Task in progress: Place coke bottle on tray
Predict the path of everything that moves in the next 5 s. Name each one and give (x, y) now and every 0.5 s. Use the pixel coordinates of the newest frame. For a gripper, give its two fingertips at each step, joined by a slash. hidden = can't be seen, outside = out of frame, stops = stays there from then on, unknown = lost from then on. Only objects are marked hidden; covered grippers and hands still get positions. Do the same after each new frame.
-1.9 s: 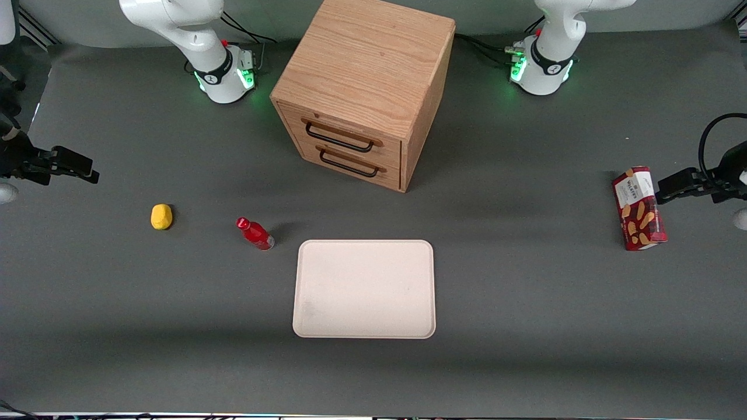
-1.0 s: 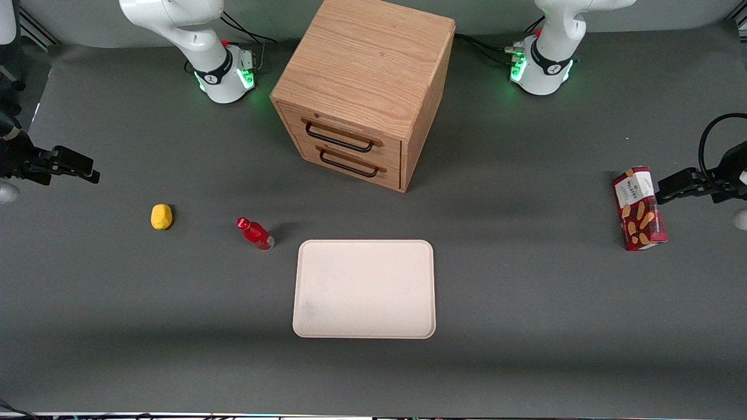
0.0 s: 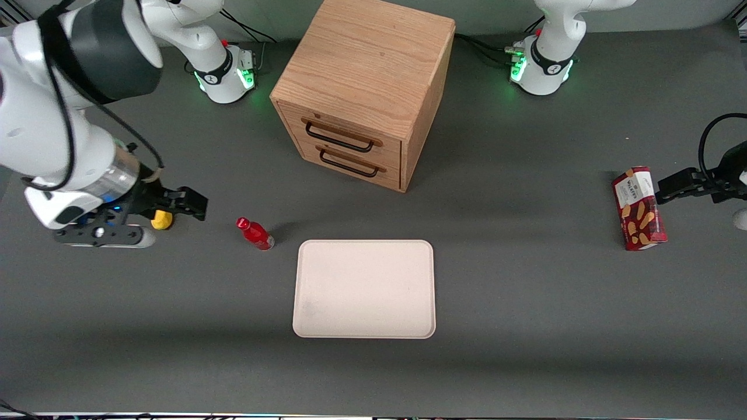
gripper: (156, 215)/(202, 216) (167, 203)/(213, 204) (175, 203)/(219, 202) (200, 215)/(239, 214) (220, 225)/(254, 224) (228, 228)/(260, 227) (229, 230)/(262, 228) (228, 231)/(260, 230) (232, 231)/(259, 230) (240, 232)/(251, 232) (235, 228)/(247, 227)

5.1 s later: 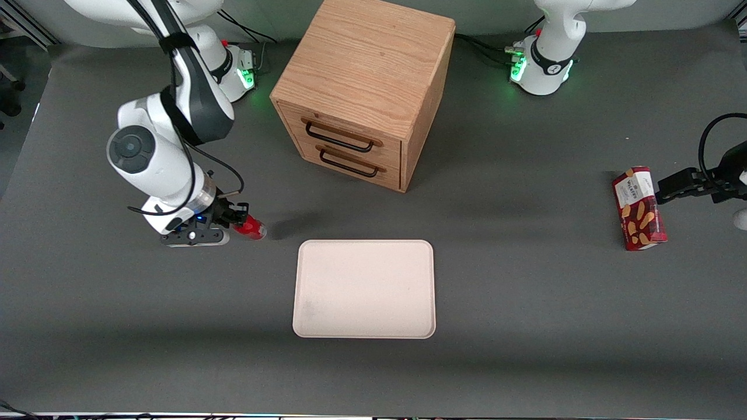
red coke bottle: (247, 225) (219, 199) (215, 191) (238, 205) (261, 218) (291, 249) (294, 265) (295, 269) (295, 270) (296, 270) (304, 278)
gripper: (230, 225)/(242, 224) (198, 200)/(212, 199) (163, 170)/(179, 169) (183, 181)/(199, 179) (235, 215)/(250, 215) (268, 249)/(282, 250) (275, 267)/(288, 267) (275, 267)/(288, 267) (275, 267)/(288, 267) (277, 268)/(290, 268) (285, 280)/(298, 280)

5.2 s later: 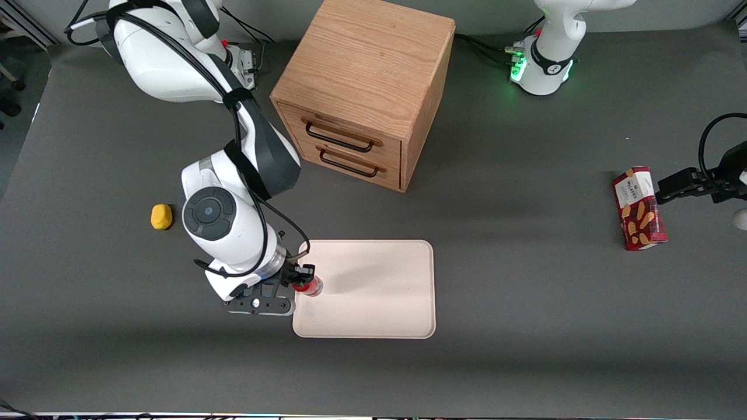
gripper: (289, 283)/(302, 284) (290, 283)/(302, 283) (290, 281)/(303, 281) (294, 282)/(306, 283) (293, 284)/(305, 285) (294, 283)/(306, 284) (290, 283)/(309, 285) (274, 281)/(312, 284) (241, 243)/(283, 248) (170, 198)/(217, 201) (91, 180)/(140, 178)

